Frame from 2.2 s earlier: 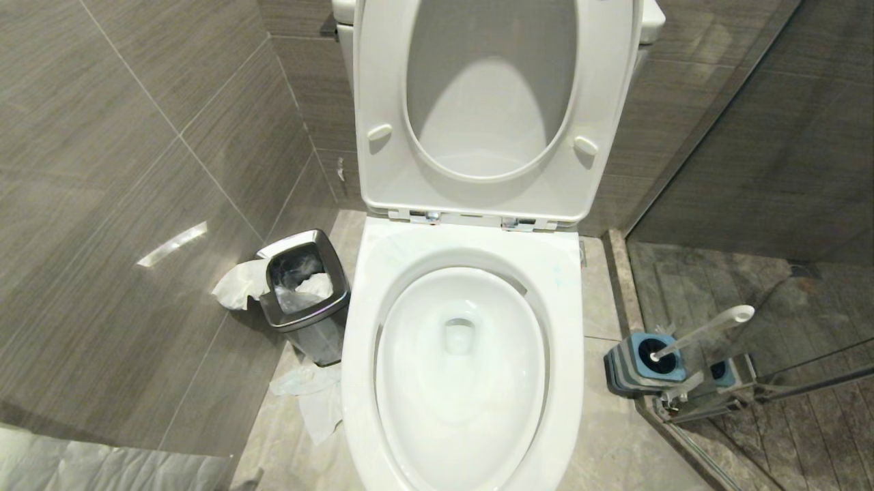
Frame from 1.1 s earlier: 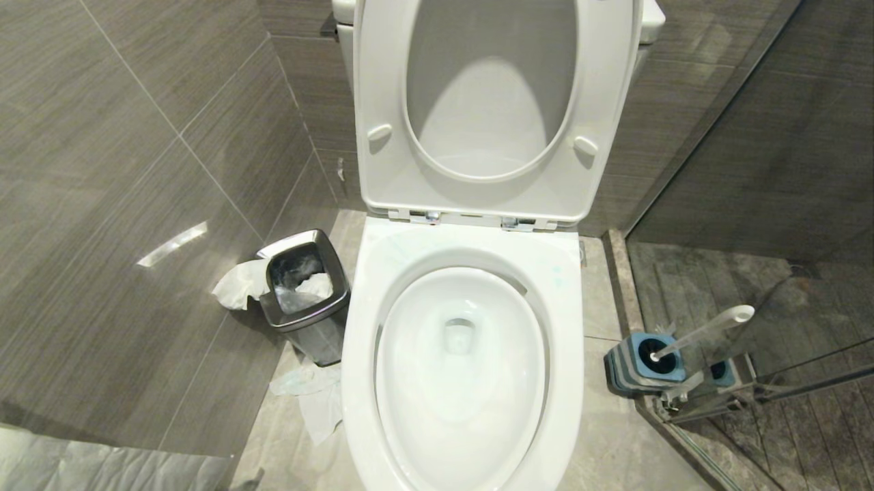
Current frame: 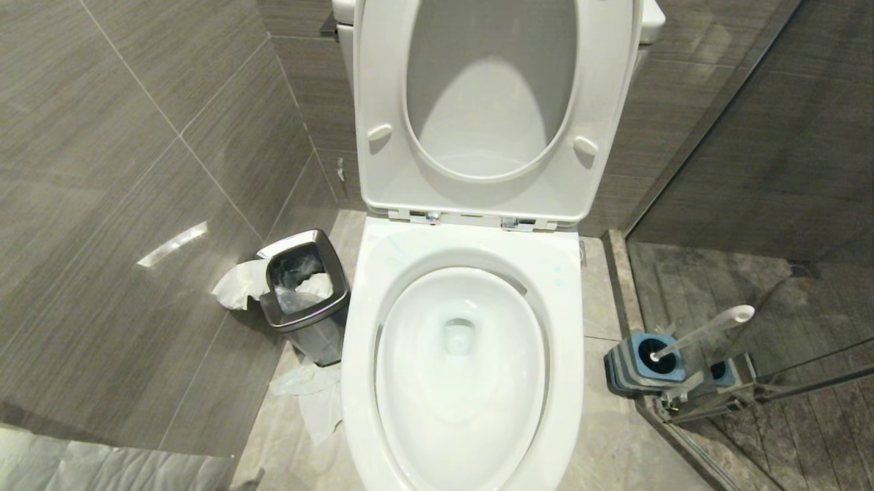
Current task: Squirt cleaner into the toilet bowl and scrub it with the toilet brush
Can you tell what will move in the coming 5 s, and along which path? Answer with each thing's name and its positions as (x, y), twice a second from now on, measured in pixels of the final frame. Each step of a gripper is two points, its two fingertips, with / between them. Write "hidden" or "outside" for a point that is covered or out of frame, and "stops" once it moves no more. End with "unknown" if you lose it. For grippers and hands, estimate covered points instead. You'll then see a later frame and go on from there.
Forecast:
white toilet seat: (493, 74) (493, 74) (499, 68) (507, 61) (515, 53) (524, 42) (533, 34) stops

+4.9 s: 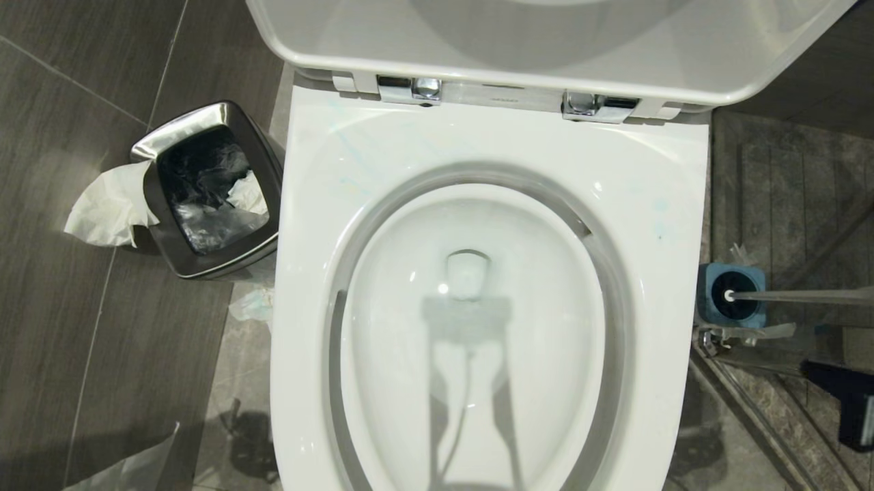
right gripper: (803, 367)/(873, 348) (718, 303)/(816, 282) (698, 292)/(784, 281) (690, 305)/(774, 290) (689, 300)/(773, 285) (679, 297)/(760, 283) (660, 285)/(722, 270) (643, 267)/(693, 250) (632, 252)/(677, 233) (623, 240)/(665, 218) (620, 231)/(661, 209)

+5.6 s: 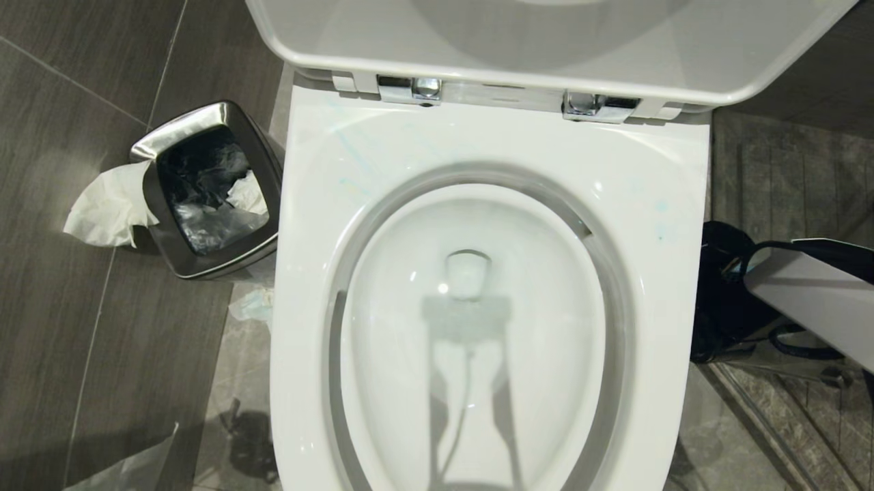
white cleaner bottle with orange cap: hidden hidden hidden hidden hidden hidden hidden hidden hidden (685, 133) (732, 101)
right gripper: (616, 221)/(658, 199) (616, 214)/(658, 193) (615, 211)/(655, 190) (615, 210)/(652, 189) (615, 208)/(649, 189) (616, 207)/(645, 189) (621, 205)/(640, 192) (624, 199)/(644, 186) (643, 170)/(664, 159) (684, 129)/(707, 118) (737, 94)/(761, 83)

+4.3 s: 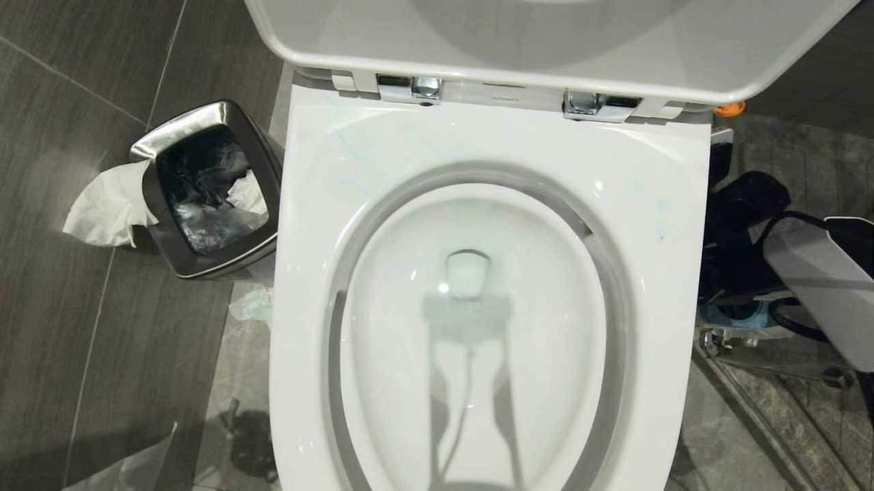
white toilet seat: (535, 33) (535, 33) (535, 33) (535, 33) (535, 33) (535, 33) (535, 33) (535, 33) (535, 33) (524, 43) (512, 56)
white cleaner bottle with orange cap: (669, 143) (716, 112) (768, 73) (816, 61) (851, 116) (869, 157) hidden hidden hidden hidden hidden
right gripper: (666, 140)/(688, 130) (719, 106)/(743, 95) (778, 60)/(803, 48) (814, 27)/(840, 14) outside outside outside outside outside outside outside

